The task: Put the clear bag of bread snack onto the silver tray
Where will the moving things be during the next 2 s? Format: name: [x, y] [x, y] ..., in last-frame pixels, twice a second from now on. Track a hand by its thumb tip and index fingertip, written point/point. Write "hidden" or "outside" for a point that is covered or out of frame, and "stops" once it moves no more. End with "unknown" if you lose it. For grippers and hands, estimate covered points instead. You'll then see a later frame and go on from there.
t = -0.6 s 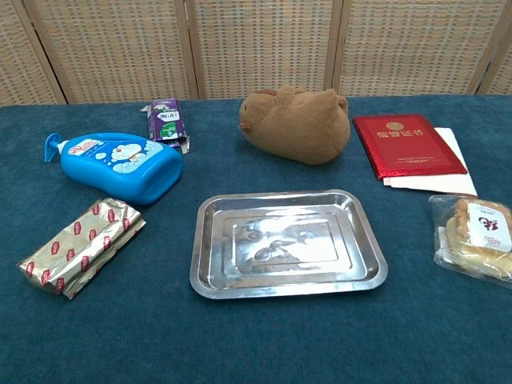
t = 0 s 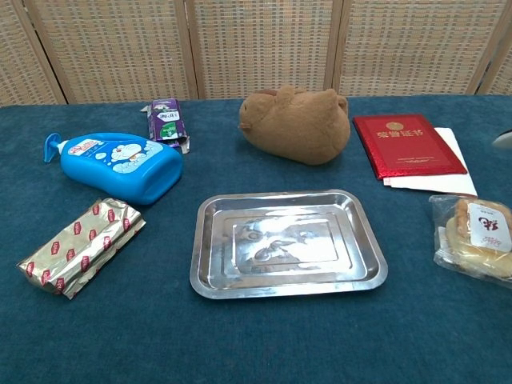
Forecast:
clear bag of bread: [477, 238] [479, 238] [479, 233] [342, 182] [242, 214]
five-fingered robot hand: [510, 208]/[494, 144] [510, 237]/[443, 193] [508, 248]/[438, 210] [371, 199]/[302, 166] [258, 230]/[210, 209]

